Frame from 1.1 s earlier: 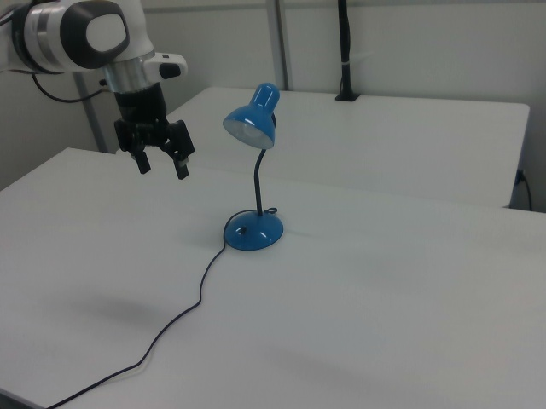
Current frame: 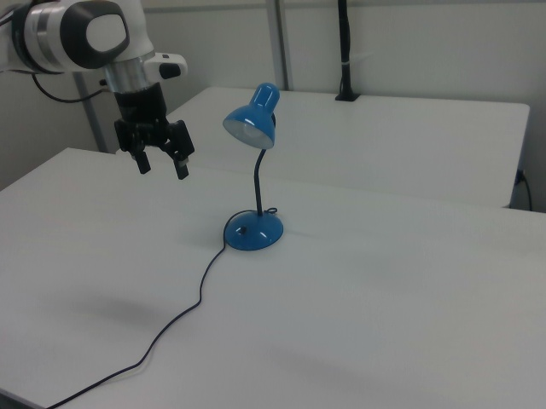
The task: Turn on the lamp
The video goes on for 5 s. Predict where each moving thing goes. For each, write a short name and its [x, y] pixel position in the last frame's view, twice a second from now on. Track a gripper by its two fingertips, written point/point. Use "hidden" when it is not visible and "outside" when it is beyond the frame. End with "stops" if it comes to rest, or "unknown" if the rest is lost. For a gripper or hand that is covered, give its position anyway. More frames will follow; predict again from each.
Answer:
gripper: [184, 177]/[149, 173] [178, 182]/[158, 179] [170, 181]/[170, 181] [197, 195]/[197, 195] [219, 217]/[218, 217] [225, 219]/[225, 219] [236, 221]/[236, 221] [243, 223]/[243, 223] [247, 226]/[247, 226] [249, 225]/[249, 225] [216, 230]/[216, 230]

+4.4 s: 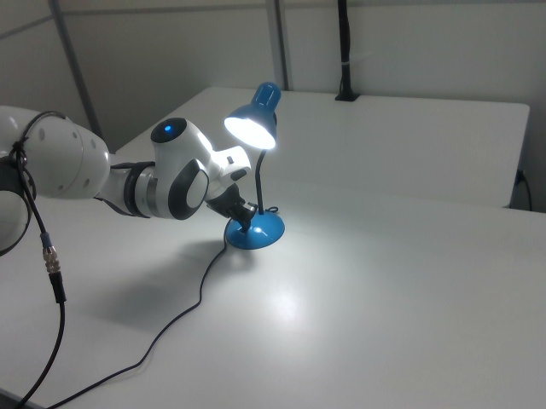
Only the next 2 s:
gripper: [249, 225]/[249, 225] [231, 233]/[231, 233] [195, 212]/[188, 211] [197, 189]/[174, 186] [191, 174]/[157, 169]

